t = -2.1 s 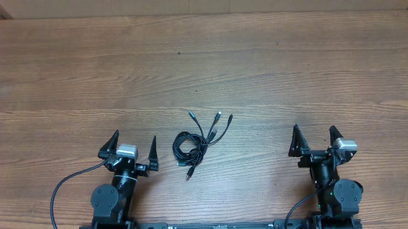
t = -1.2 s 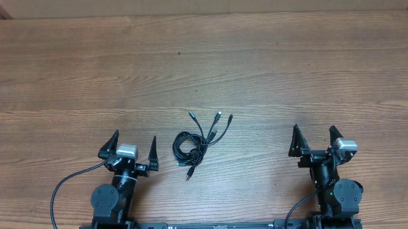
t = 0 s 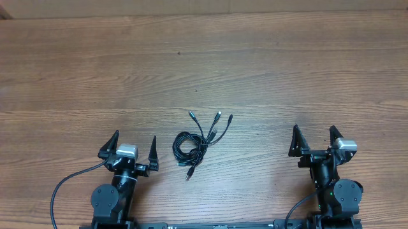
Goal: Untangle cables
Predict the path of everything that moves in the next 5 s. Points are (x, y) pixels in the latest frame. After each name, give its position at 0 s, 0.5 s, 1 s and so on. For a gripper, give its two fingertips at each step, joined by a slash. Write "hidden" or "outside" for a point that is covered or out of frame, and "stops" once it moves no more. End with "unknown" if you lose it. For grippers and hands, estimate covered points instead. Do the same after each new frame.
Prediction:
robot's left gripper: (120, 132)/(154, 137) (120, 132)/(154, 137) (123, 131)/(157, 138) (125, 136)/(158, 143) (127, 131)/(159, 138) (132, 127)/(162, 131) (138, 126)/(166, 131) (151, 126)/(177, 136) (152, 126)/(177, 137) (152, 132)/(177, 141) (161, 135)/(186, 146)

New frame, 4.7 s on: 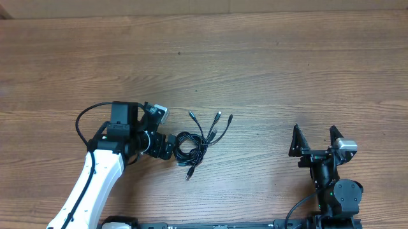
coiled black cable bundle: (198, 144) (198, 144) (198, 144) (198, 144) (198, 144) (197, 144) (196, 141) (199, 135) (209, 127) (216, 132) (222, 131)
robot's left gripper: (155, 133)/(179, 143) (162, 133)/(187, 144) (160, 144)/(185, 152) (162, 140)/(184, 147) (163, 139)/(181, 144) (163, 141)/(182, 148) (174, 142)/(176, 142) (177, 128)/(177, 128) (188, 117)/(188, 117) (201, 124)/(201, 124) (205, 123)/(205, 123)
robot's right gripper: (297, 127)/(329, 127) (297, 127)/(329, 127) (297, 127)/(329, 127) (297, 127)/(329, 127) (297, 127)/(329, 127) (297, 127)/(329, 127) (297, 127)/(329, 127) (297, 127)/(329, 127) (297, 127)/(330, 127) (296, 127)/(328, 127) (285, 138)/(314, 134)

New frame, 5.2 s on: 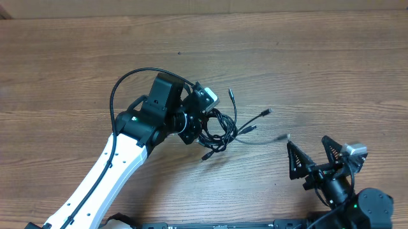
coiled black cable bundle: (223, 129) (229, 120) (233, 107) (232, 105) (236, 108) (243, 112) (246, 117) stops
robot's left gripper: (206, 120)/(206, 120) (208, 115)/(208, 116) (210, 109)/(211, 109) (212, 110)/(212, 110) (216, 113)/(216, 113) (223, 119)/(223, 119) (227, 123)/(227, 123) stops
robot's right gripper: (290, 143)/(320, 137) (276, 144)/(302, 140) (259, 144)/(267, 132) (260, 140)/(268, 127) (256, 130)/(264, 119) (252, 132)/(257, 121) (249, 133)/(254, 122) (249, 136)/(254, 128) (249, 138)/(254, 130) (250, 133)/(251, 132) (251, 132)/(251, 132)

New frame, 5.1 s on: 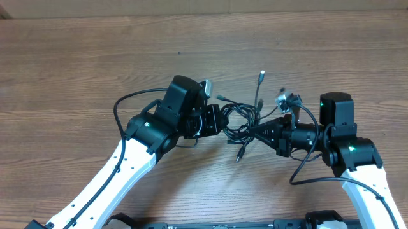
coiled black cable bundle: (244, 119) (237, 117) (237, 119) (234, 112) (235, 113) (238, 113) (239, 115) (232, 122) (236, 123) (240, 123) (243, 123)
robot's left gripper: (226, 121)/(227, 121) (216, 118)/(216, 118) (216, 118)/(216, 118) (211, 114)/(211, 114) (214, 116)/(214, 116) (217, 117)/(217, 117) (221, 117)/(221, 117) (211, 125)/(212, 125) (210, 125)/(210, 124) (216, 127)/(216, 127) (223, 126)/(224, 126)
robot's right gripper: (251, 132)/(251, 132) (247, 138)/(247, 138) (248, 136)/(246, 129) (245, 128)/(251, 121) (246, 128)/(253, 118) (248, 125)/(252, 120) (250, 123)/(250, 123) (250, 118)/(250, 118) (249, 122)/(252, 118) (248, 132)/(254, 119) (251, 126)/(252, 125)

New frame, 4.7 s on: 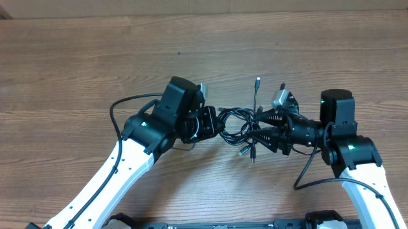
coiled black cable bundle: (242, 123) (244, 123) (245, 123) (247, 120) (248, 118) (250, 115) (254, 115) (252, 114) (235, 112) (237, 109) (239, 107)
robot's left gripper: (223, 126)/(223, 126) (225, 124)/(225, 124) (225, 121)/(226, 121) (225, 119)/(225, 119) (228, 113)/(228, 113) (229, 108)/(230, 108) (232, 108)/(232, 108) (228, 108)/(228, 108) (218, 108)/(219, 108) (215, 105)/(215, 105) (221, 100)/(222, 100)
robot's right gripper: (248, 132)/(255, 118) (250, 129)/(250, 129) (249, 135)/(250, 133) (246, 144)/(250, 133) (246, 146)/(249, 134) (245, 150)/(246, 137) (246, 154)/(244, 139) (246, 152)/(244, 138) (248, 156)/(244, 140) (243, 137)/(249, 122) (244, 127)/(254, 117)

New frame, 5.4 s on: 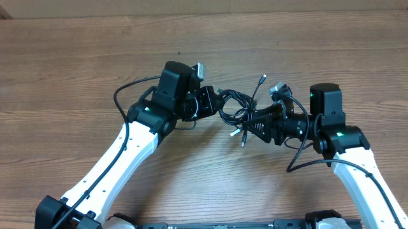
coiled black cable bundle: (241, 109) (242, 110) (243, 111) (242, 112) (243, 113) (242, 115) (243, 117) (244, 118) (243, 118) (241, 119) (239, 118)
robot's left gripper: (223, 102)/(223, 101) (225, 103)/(225, 103) (226, 104)/(226, 104) (226, 104)/(226, 104) (225, 108)/(225, 108) (225, 109)/(225, 109) (225, 111)/(225, 110) (230, 112)/(230, 112) (228, 111)/(228, 111) (225, 113)/(225, 113) (218, 108)/(218, 108)
robot's right gripper: (244, 124)/(252, 117) (247, 120)/(258, 111) (250, 115)/(257, 110) (254, 113)/(254, 113) (278, 106)/(278, 106) (268, 107)/(276, 105) (247, 119)/(257, 110) (251, 117)/(254, 113) (253, 116)/(253, 116) (272, 111)/(272, 111) (253, 119)/(259, 114)

